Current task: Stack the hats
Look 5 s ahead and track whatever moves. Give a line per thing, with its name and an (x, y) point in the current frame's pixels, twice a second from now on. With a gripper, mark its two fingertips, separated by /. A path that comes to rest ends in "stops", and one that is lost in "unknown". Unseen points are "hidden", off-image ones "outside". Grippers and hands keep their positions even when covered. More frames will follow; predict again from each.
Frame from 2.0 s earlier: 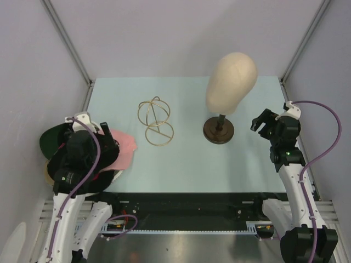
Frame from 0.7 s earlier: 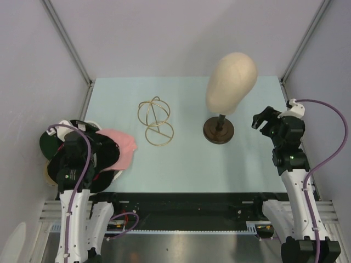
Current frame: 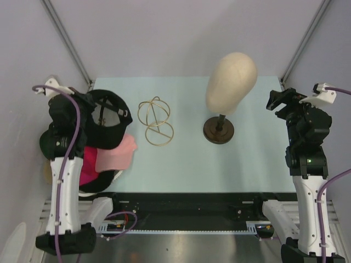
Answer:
black baseball cap: (102, 119) (107, 81) (144, 80) (146, 96) (151, 104) (155, 113) (156, 118) (157, 122) (155, 123) (154, 120) (153, 116)
gold wire hat stand: (156, 121) (156, 121) (156, 121) (156, 121) (156, 121) (159, 125) (160, 126) (160, 127) (159, 126) (157, 125) (156, 121)
robot's left gripper: (89, 95)/(89, 95) (110, 56)/(110, 56) (144, 58)/(144, 58) (140, 79)/(140, 79) (144, 96)/(144, 96) (145, 116)/(145, 116) (149, 126)/(149, 126) (157, 140)/(157, 140) (162, 143)/(162, 143) (163, 141)/(163, 141) (152, 141)/(169, 139)
robot's right gripper: (273, 91)/(291, 97) (269, 91)/(286, 98) (262, 92)/(279, 98) (254, 95)/(270, 99) (238, 100)/(254, 101) (214, 110)/(231, 106) (188, 123)/(204, 115) (180, 129)/(195, 120) (173, 136)/(186, 127) (167, 134)/(180, 126) (168, 124)/(181, 118)

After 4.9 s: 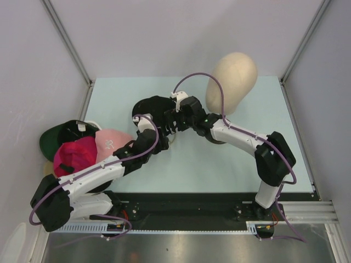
light pink baseball cap: (115, 150) (115, 150) (115, 150) (115, 150) (115, 149) (114, 149) (107, 143) (87, 121) (108, 54) (244, 14) (266, 47)
robot's left gripper: (156, 140)/(167, 138) (139, 140)/(158, 138) (112, 154)/(131, 144) (114, 173)/(127, 156) (110, 176)/(117, 159) (107, 174)/(112, 161) (106, 154)/(106, 154) (87, 127)/(87, 127) (107, 62)/(107, 62) (216, 24)/(216, 24) (239, 54)/(239, 54)
robot's right gripper: (168, 127)/(181, 121) (167, 125)/(179, 117) (168, 127)/(180, 117) (169, 123)/(181, 114) (172, 122)/(184, 112) (172, 122)/(185, 113) (173, 122)/(186, 113) (180, 115)/(195, 106) (220, 80)/(242, 75) (278, 79)/(301, 89) (297, 81)/(320, 94)

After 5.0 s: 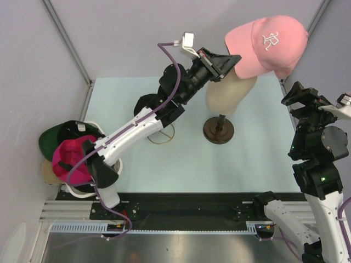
light pink baseball cap: (267, 47) (235, 58) (227, 66) (226, 74) (225, 80) stops
robot's left gripper: (239, 55)/(239, 55) (210, 69)/(210, 69) (202, 78)/(202, 78) (203, 86)/(203, 86) (198, 94)/(198, 94) (191, 103)/(199, 94) (140, 101)/(155, 89) (80, 130)/(100, 118) (51, 172)/(68, 152) (57, 167)/(74, 150) (54, 179)/(66, 159)
robot's right gripper: (297, 81)/(319, 94) (286, 80)/(309, 91) (276, 75)/(299, 84) (269, 69)/(287, 77) (263, 69)/(279, 76) (263, 67)/(280, 74) (269, 57)/(288, 63) (248, 45)/(266, 49) (246, 40)/(264, 43) (237, 40)/(255, 43) (237, 36)/(254, 39)

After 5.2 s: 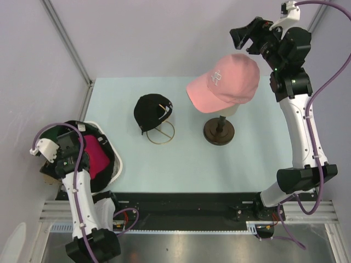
magenta baseball cap: (81, 158) (81, 158) (84, 148) (89, 131) (97, 118) (102, 117) (109, 123) (117, 122) (120, 124) (123, 124) (140, 107)
robot's left gripper: (57, 177)/(66, 161) (64, 167)/(65, 165) (59, 147)/(59, 147) (61, 119)/(61, 119) (78, 92)/(78, 92) (88, 89)/(88, 89) (103, 102)/(103, 102) (107, 101)/(107, 101) (111, 102)/(111, 102) (108, 95)/(122, 85) (85, 89)/(105, 81)
robot's right gripper: (231, 31)/(249, 33) (221, 31)/(239, 32) (209, 29)/(228, 27) (162, 54)/(180, 44) (136, 86)/(149, 69) (113, 115)/(123, 96) (106, 124)/(117, 109) (105, 125)/(117, 111) (104, 117)/(107, 114) (115, 108)/(117, 106) (126, 90)/(128, 88)

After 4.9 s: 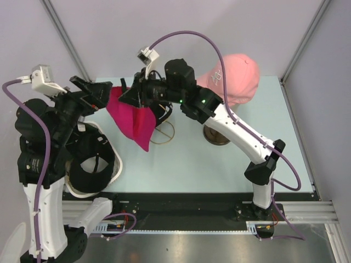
magenta baseball cap: (131, 116) (171, 77) (179, 69) (177, 68) (191, 69) (206, 71) (219, 73) stops
robot's left gripper: (92, 89)/(110, 82) (88, 84)/(111, 76) (114, 72)/(137, 68) (128, 71)/(149, 70) (143, 72)/(163, 73) (163, 82)/(180, 83) (174, 94)/(187, 92) (182, 93)/(191, 91) (188, 97)/(194, 95) (188, 94)/(189, 93) (188, 89)/(188, 89)
robot's right gripper: (120, 98)/(123, 96) (162, 60)/(164, 59) (186, 49)/(187, 49) (186, 47)/(186, 47) (220, 41)/(220, 41) (239, 47)/(240, 48) (246, 57)/(246, 58) (249, 61)/(249, 62) (249, 61)/(250, 62) (251, 61)/(252, 62) (254, 63)/(254, 65)

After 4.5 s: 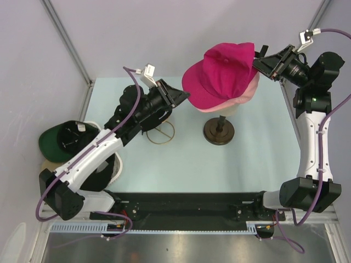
magenta baseball cap: (221, 76) (221, 74) (222, 73) (222, 72) (223, 72) (229, 72) (226, 74) (224, 76) stops
robot's left gripper: (188, 94)/(189, 93) (188, 89)/(188, 89) (189, 82)/(189, 82) (188, 81)/(188, 81) (188, 81)/(188, 81) (191, 79)/(191, 79) (190, 83)/(190, 83) (189, 87)/(189, 87) (187, 93)/(187, 93) (191, 92)/(191, 92) (189, 90)/(190, 89)
robot's right gripper: (251, 61)/(252, 62) (254, 63)/(254, 65) (258, 63)/(262, 68) (262, 60)/(266, 66) (256, 62)/(258, 63) (266, 69)/(268, 72) (261, 82)/(264, 85) (256, 85)/(259, 87) (254, 85)/(256, 87) (260, 83)/(260, 83) (279, 78)/(288, 88)

